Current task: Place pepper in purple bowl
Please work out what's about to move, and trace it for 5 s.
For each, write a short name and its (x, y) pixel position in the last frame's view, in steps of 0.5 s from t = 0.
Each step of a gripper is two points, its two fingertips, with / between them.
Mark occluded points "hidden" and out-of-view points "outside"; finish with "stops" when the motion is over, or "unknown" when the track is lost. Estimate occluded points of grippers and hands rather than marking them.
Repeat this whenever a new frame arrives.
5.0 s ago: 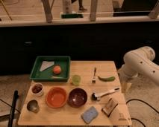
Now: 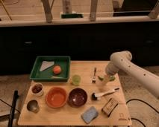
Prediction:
green pepper: (107, 79) (107, 79) (107, 79) (107, 79) (107, 79) (107, 79) (107, 79) (107, 79) (108, 78) (108, 76) (109, 75)
robot's right gripper: (104, 84)/(106, 71) (104, 84)/(107, 71) (104, 83)/(107, 71) (105, 83)/(108, 72) (105, 84)/(108, 72) (106, 84)/(108, 72) (106, 85)/(108, 73) (106, 86)/(106, 74) (106, 83)/(106, 78) (107, 79)/(107, 78) (108, 77)/(108, 76)

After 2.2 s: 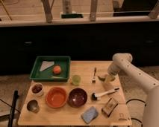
green pepper: (107, 79) (107, 79) (107, 79) (107, 79) (108, 77) (108, 76) (107, 76) (105, 77) (102, 79) (99, 81) (96, 82)
robot's right gripper: (106, 84)/(108, 72) (106, 84)/(109, 73) (106, 85)/(107, 73) (106, 85)/(106, 76) (106, 81)/(106, 79) (107, 78)/(107, 77) (108, 76)/(108, 76) (105, 77)/(105, 76) (102, 79)/(102, 78) (99, 81)/(99, 80) (94, 84)/(94, 83)

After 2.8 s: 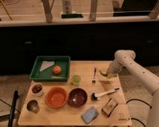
green pepper: (109, 75) (106, 77) (103, 78) (100, 80) (97, 82) (95, 84) (92, 85) (89, 87) (86, 89) (83, 90) (80, 92)
robot's right gripper: (108, 77)/(108, 76) (106, 77)/(105, 76) (103, 78)/(103, 77) (100, 80)/(100, 79) (96, 83)/(96, 82) (93, 85)/(92, 84) (89, 88)/(89, 87) (86, 90)/(86, 89) (84, 92)/(84, 91) (82, 93)/(81, 92) (81, 95)/(80, 93)

